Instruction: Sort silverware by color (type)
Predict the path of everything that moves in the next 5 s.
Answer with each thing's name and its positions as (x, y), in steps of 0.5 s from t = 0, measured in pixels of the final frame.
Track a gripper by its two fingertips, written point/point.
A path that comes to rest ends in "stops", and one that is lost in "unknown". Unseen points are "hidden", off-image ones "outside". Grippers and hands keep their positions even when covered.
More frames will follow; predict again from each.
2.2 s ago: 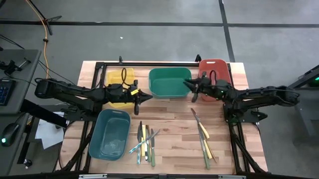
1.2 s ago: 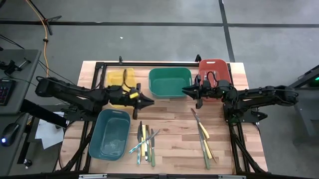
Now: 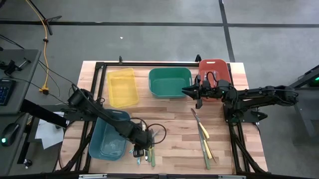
silver table knife: (145, 141) (145, 141) (145, 141) (144, 141) (143, 141) (145, 132) (152, 113) (159, 96) (162, 91) stops
robot's left gripper: (141, 140)/(142, 146) (140, 140)/(141, 146) (140, 140)/(140, 146) (139, 140)/(139, 145) (140, 141)/(140, 141) (143, 137)/(143, 137) (152, 99)/(152, 99) (158, 91)/(159, 91) (161, 93)/(162, 93) stops
robot's right gripper: (182, 91)/(182, 89) (182, 91)/(182, 89) (182, 91)/(182, 89) (182, 91)/(182, 89) (182, 91)/(182, 89) (182, 90)/(182, 89) (182, 90)/(182, 88) (182, 91)/(182, 89) (167, 93)/(167, 87) (158, 94)/(159, 88) (159, 92)/(159, 91)

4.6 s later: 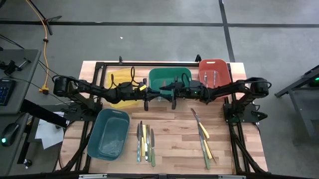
silver table knife: (162, 91) (162, 91) (173, 88) (184, 84) (196, 78) (210, 61) (215, 73) (217, 81) (213, 83) (212, 84) (211, 85)
robot's left gripper: (161, 94)/(161, 94) (161, 93)/(161, 94) (159, 92)/(159, 96) (146, 87)/(147, 90) (144, 85)/(145, 88) stops
robot's right gripper: (159, 94)/(159, 89) (159, 92)/(159, 91) (165, 88)/(165, 88) (188, 80)/(188, 80) (189, 78)/(189, 78) (211, 59)/(211, 59) (220, 72)/(220, 72) (216, 79)/(216, 79) (212, 82)/(212, 82) (210, 82)/(210, 82) (209, 82)/(212, 81)

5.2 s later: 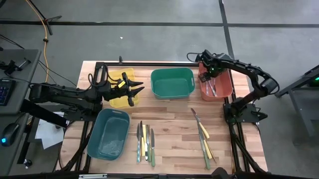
robot's left gripper: (144, 83)/(145, 87) (144, 84)/(145, 87) (144, 85)/(145, 89) (145, 85)/(145, 89) (145, 86)/(145, 89) (149, 95)/(149, 99) (147, 130)/(144, 133) (143, 145)/(139, 147) (140, 147)/(137, 148) stops
robot's right gripper: (208, 79)/(212, 77) (204, 72)/(209, 70) (186, 85)/(188, 80) (178, 93)/(179, 86) stops

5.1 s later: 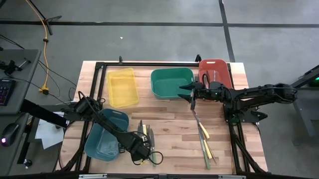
silver table knife: (139, 144) (139, 144) (139, 143) (138, 143) (138, 142) (147, 134) (158, 110) (161, 93) (162, 92) (165, 93) (165, 92)
robot's left gripper: (139, 145)/(135, 146) (140, 144)/(137, 145) (140, 146)/(136, 146) (138, 146)/(137, 146) (141, 145)/(141, 145) (141, 139)/(141, 139) (162, 108)/(162, 108) (161, 90)/(161, 90) (162, 91)/(162, 91) (166, 94)/(166, 94) (166, 93)/(166, 94)
robot's right gripper: (178, 94)/(179, 88) (178, 94)/(179, 88) (178, 95)/(179, 88) (178, 95)/(179, 88) (178, 95)/(179, 88) (178, 95)/(179, 88) (178, 95)/(179, 88) (176, 93)/(177, 87) (172, 93)/(173, 86) (164, 95)/(165, 88) (164, 92)/(165, 90)

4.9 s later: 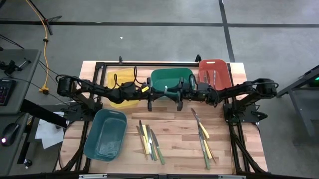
silver table knife: (165, 92) (165, 92) (167, 93) (169, 94) (171, 94) (178, 93) (180, 84) (205, 68) (211, 70) (210, 77) (210, 81)
robot's left gripper: (166, 93)/(166, 94) (166, 94)/(166, 94) (168, 98)/(168, 98) (167, 96)/(167, 97) (165, 93)/(165, 97) (150, 89)/(150, 93) stops
robot's right gripper: (164, 94)/(165, 90) (164, 93)/(165, 91) (164, 96)/(164, 93) (164, 95)/(164, 94) (168, 95)/(168, 94) (176, 92)/(176, 92) (176, 89)/(177, 88) (201, 52)/(202, 52) (210, 70)/(211, 69) (209, 76)/(210, 76) (207, 79)/(208, 79)

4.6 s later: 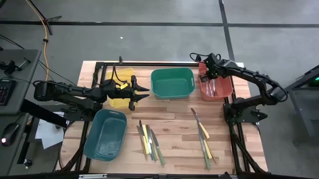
silver table knife: (210, 79) (210, 82) (210, 85) stops
robot's right gripper: (209, 76)/(209, 76) (207, 80)/(208, 80) (206, 80)/(207, 80) (205, 78)/(208, 76) (202, 74)/(207, 71) (189, 84)/(190, 81) (179, 93)/(180, 87) (177, 94)/(178, 88) (177, 94)/(178, 88) (181, 105)/(183, 100) (204, 127)/(208, 123)

